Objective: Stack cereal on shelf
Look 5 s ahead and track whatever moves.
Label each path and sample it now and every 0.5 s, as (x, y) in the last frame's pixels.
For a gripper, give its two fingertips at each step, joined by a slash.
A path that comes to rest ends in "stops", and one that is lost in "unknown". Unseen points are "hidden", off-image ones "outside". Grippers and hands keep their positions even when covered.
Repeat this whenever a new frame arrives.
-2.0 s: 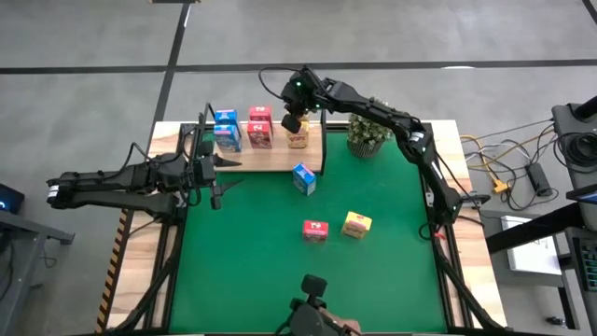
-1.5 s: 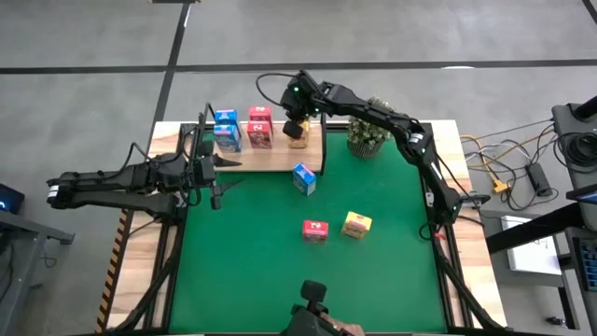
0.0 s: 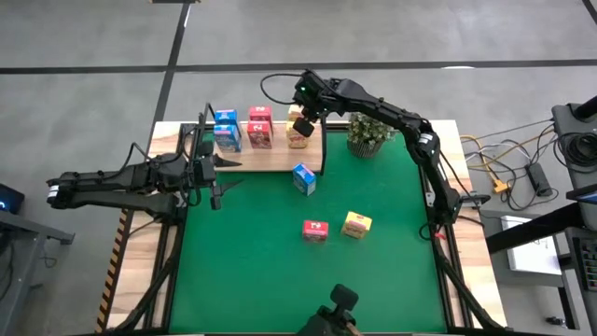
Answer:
robot's right gripper: (303, 110)/(304, 110) (305, 109)/(305, 109) (305, 107)/(305, 106) (304, 106)/(304, 106) (288, 125)/(288, 125) (289, 173)/(291, 170) (293, 182)/(302, 170) (295, 177)/(304, 165) (296, 178)/(304, 166) stops

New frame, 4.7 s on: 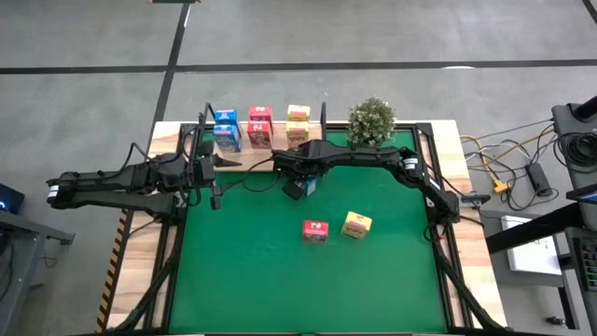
blue cereal box: (304, 179) (304, 179) (302, 178) (275, 164) (268, 157) (278, 160) stops
robot's left gripper: (242, 164)/(244, 178) (242, 164)/(244, 177) (242, 164)/(244, 177) (242, 163)/(244, 177) (242, 164)/(244, 177) (242, 163)/(244, 177) (245, 165)/(247, 179) (256, 166)/(258, 179) (265, 164)/(268, 178) (265, 165)/(267, 178) (265, 158)/(264, 178)
robot's right gripper: (295, 182)/(303, 170) (295, 181)/(302, 172) (295, 178)/(300, 171) (264, 163)/(268, 155) (264, 156)/(268, 146) (264, 155)/(269, 143) (269, 160)/(272, 146) (279, 195)/(279, 180) (282, 192)/(282, 176) (296, 184)/(297, 168) (300, 171)/(301, 155)

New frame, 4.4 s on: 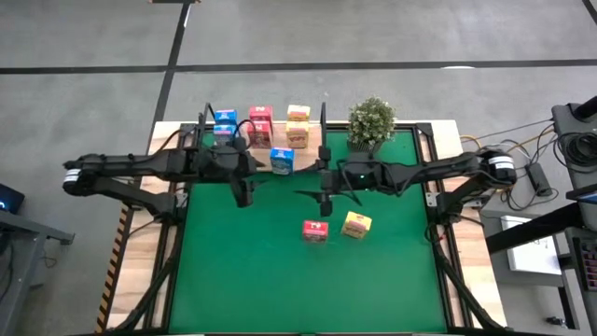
robot's left gripper: (266, 166)/(268, 179) (263, 157)/(264, 177) (266, 150)/(266, 168) (284, 146)/(284, 164) (286, 146)/(286, 163) (286, 146)/(286, 161) stops
robot's right gripper: (294, 187)/(294, 170) (299, 172)/(300, 156) stops

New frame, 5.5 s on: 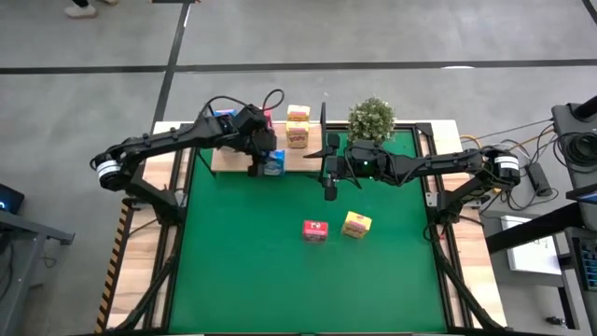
blue cereal box: (273, 162) (252, 159) (233, 155) (231, 152) (230, 152) (229, 153) (229, 154) (229, 155) (229, 155) (229, 155) hidden
robot's left gripper: (276, 149)/(276, 158) (252, 146)/(252, 155) (237, 145)/(238, 154) (232, 142)/(233, 150) (233, 143)/(233, 153) (231, 141)/(232, 155) (234, 136)/(236, 150) (233, 154)/(234, 161) (232, 164)/(232, 166) (234, 158)/(234, 160) (233, 156)/(233, 158)

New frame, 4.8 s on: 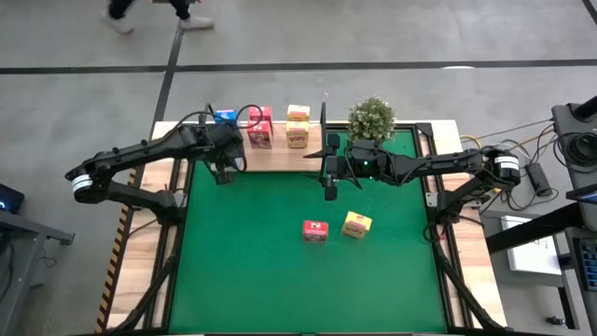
robot's left gripper: (232, 155)/(232, 157) (236, 155)/(237, 157) (249, 139)/(250, 141) (243, 156)/(243, 158) (225, 143)/(226, 145) (219, 140)/(220, 142) (212, 138)/(213, 140) stops
robot's right gripper: (302, 171)/(303, 155) (302, 171)/(303, 155) (302, 171)/(303, 155) (297, 187)/(298, 173) (282, 206)/(283, 196) (237, 170)/(237, 170) (227, 157)/(227, 157) (230, 151)/(230, 151) stops

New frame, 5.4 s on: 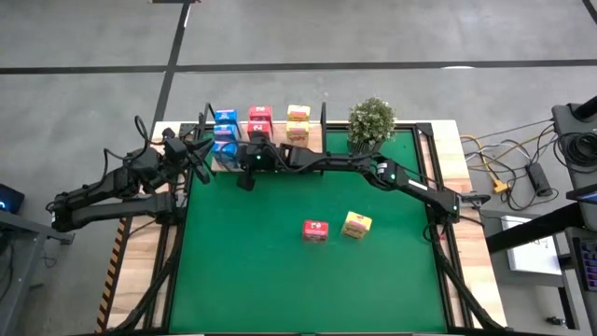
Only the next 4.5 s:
red cereal box: (315, 231) (315, 231) (315, 231) hidden hidden hidden hidden hidden (270, 159) (268, 157)
robot's left gripper: (213, 139)/(214, 140) (213, 139)/(214, 140) (220, 144)/(221, 146) (248, 168)/(248, 171) stops
robot's right gripper: (233, 156)/(233, 156) (247, 178)/(247, 178) (295, 213)/(296, 208) (305, 238)/(306, 220) (312, 244)/(313, 224) (311, 240)/(312, 227) (306, 236)/(306, 225) (278, 192)/(278, 181) (267, 162)/(268, 152) (264, 159)/(266, 150)

